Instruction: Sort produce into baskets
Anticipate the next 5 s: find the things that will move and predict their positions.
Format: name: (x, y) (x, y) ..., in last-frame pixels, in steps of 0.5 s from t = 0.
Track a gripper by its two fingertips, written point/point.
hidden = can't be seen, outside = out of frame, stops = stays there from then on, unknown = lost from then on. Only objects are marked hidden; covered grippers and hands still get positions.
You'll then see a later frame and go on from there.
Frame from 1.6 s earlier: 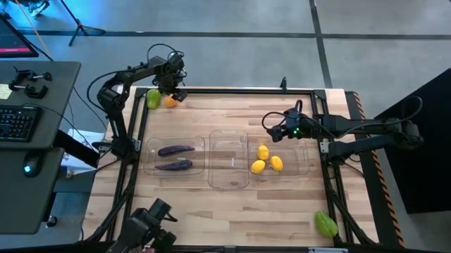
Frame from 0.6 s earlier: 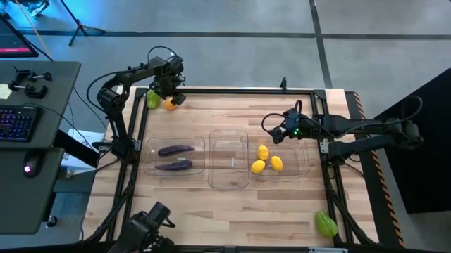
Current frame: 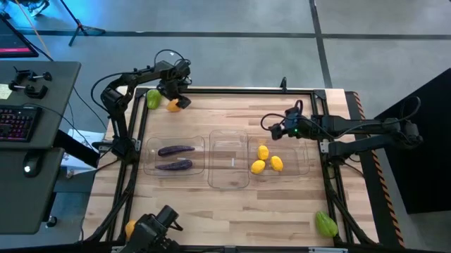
orange mango: (175, 105) (181, 101) (187, 96) (208, 102) (246, 131) (257, 146) (259, 153) (260, 159) stops
yellow lemon: (258, 167) (258, 167) (258, 167) (258, 167) (258, 167) (258, 167) (263, 168) (268, 170) stops
robot's left gripper: (171, 101)/(179, 107) (171, 102)/(178, 109) (172, 110)/(177, 117) (203, 88)/(207, 95) (256, 134)/(257, 143) (262, 148)/(263, 156) (259, 141)/(263, 152) (236, 152)/(236, 164) (182, 172)/(188, 183) (135, 209)/(144, 220) (125, 221)/(131, 234)
robot's right gripper: (269, 128)/(282, 124) (268, 130)/(281, 127) (268, 132)/(280, 128) (275, 125)/(284, 122) (284, 114)/(292, 112) (281, 117)/(290, 113) (276, 119)/(286, 115) (276, 109)/(282, 108) (264, 118)/(272, 116) (260, 131)/(267, 126) (261, 133)/(269, 126)

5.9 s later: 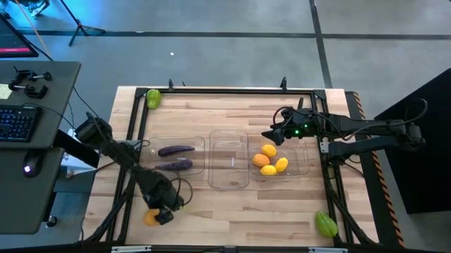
orange mango: (152, 217) (170, 217) (183, 213) (182, 214) hidden hidden (226, 156) (242, 151) (263, 145) (257, 150) (257, 150)
robot's left gripper: (151, 210)/(158, 221) (167, 197)/(172, 209) (175, 206)/(165, 219) (186, 207)/(174, 217) (191, 207)/(178, 215) (189, 206)/(180, 216) (216, 159)/(215, 172) (261, 144)/(262, 155) (263, 139)/(265, 151) (261, 136)/(265, 154) (237, 140)/(239, 159)
robot's right gripper: (262, 133)/(270, 127) (262, 133)/(270, 128) (262, 133)/(270, 128) (263, 134)/(271, 128) (263, 135)/(272, 129) (264, 135)/(272, 129) (260, 132)/(265, 126) (281, 112)/(277, 103) (281, 116)/(279, 108) (280, 118)/(278, 109) (275, 122)/(274, 115)

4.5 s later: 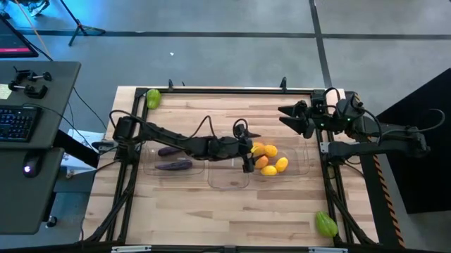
green chayote: (326, 224) (326, 224) (326, 224) (326, 224) (326, 224) (326, 225) (312, 221) (278, 211) (252, 196) (240, 175) (228, 160)
robot's left gripper: (261, 136)/(265, 154) (237, 140)/(239, 159) (212, 154)/(214, 173) (212, 151)/(214, 171) (212, 152)/(214, 171) (212, 151)/(214, 171) (212, 148)/(214, 168) (187, 107)/(195, 127) (189, 111)/(198, 130) (188, 122)/(194, 142) (188, 120)/(194, 139)
robot's right gripper: (280, 118)/(278, 109) (275, 122)/(274, 115) (272, 180)/(275, 175) (303, 218)/(316, 211) (311, 222)/(325, 213) (315, 225)/(329, 214) (316, 228)/(326, 219) (293, 229)/(297, 223) (238, 181)/(239, 172) (229, 152)/(234, 146) (226, 154)/(236, 141)

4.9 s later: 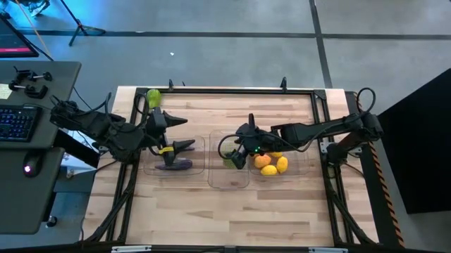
green chayote: (230, 158) (223, 169) (219, 175) stops
green chayote: (154, 99) (154, 99) (154, 99) (154, 99) (154, 99) (154, 99) (153, 98) (154, 98) (154, 99) (155, 99) (168, 103)
robot's left gripper: (188, 121)/(194, 139) (189, 116)/(197, 132) (178, 95)/(191, 102) (159, 92)/(174, 100) (153, 103)/(168, 106) (151, 99)/(166, 101) (151, 95)/(165, 96) (147, 89)/(162, 90) (148, 92)/(162, 92) (149, 94)/(163, 95) (160, 102)/(174, 104)
robot's right gripper: (227, 154)/(235, 142) (234, 133)/(241, 119) (250, 125)/(260, 112) (266, 119)/(280, 107) (274, 123)/(283, 110) (264, 123)/(273, 113) stops

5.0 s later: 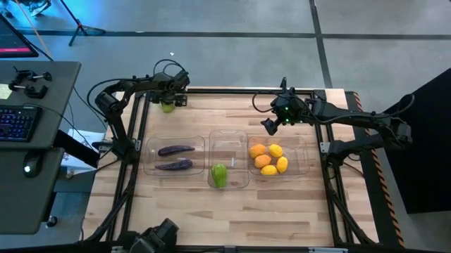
green chayote: (168, 103) (173, 104) (175, 104) (176, 104) (186, 103) (205, 107) (226, 134) (228, 134) (228, 148) (229, 159) (229, 158)
robot's left gripper: (160, 102)/(174, 104) (167, 108)/(181, 111) (166, 101)/(180, 100) (168, 108)/(182, 105) (176, 103)/(185, 103) (207, 107)/(214, 113) (228, 135)/(234, 141) (229, 134)/(235, 143) (235, 128)/(240, 143) (236, 117)/(243, 128) (240, 114)/(239, 120)
robot's right gripper: (262, 123)/(271, 113) (260, 121)/(270, 112) (260, 121)/(270, 112) (260, 120)/(271, 111) (261, 119)/(271, 110) (261, 122)/(271, 112) (260, 126)/(267, 114) (261, 126)/(267, 116) (257, 127)/(262, 118) (277, 129)/(280, 118) (284, 136)/(286, 125)

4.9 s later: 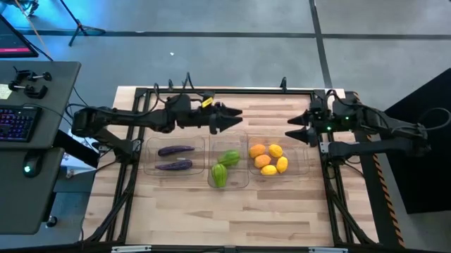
robot's left gripper: (242, 111)/(242, 118) (217, 113)/(219, 128) (191, 122)/(189, 134) (180, 130)/(179, 133) (177, 130)/(177, 131) (178, 131)/(177, 131) (178, 131)/(177, 131) (179, 133)/(179, 133) stops
robot's right gripper: (286, 133)/(288, 123) (276, 143)/(278, 133) (280, 142)/(280, 136) (283, 142)/(283, 142) (302, 141)/(302, 141) (293, 150)/(293, 150) (294, 152)/(294, 152) (291, 155)/(291, 155) (285, 155)/(285, 155) stops

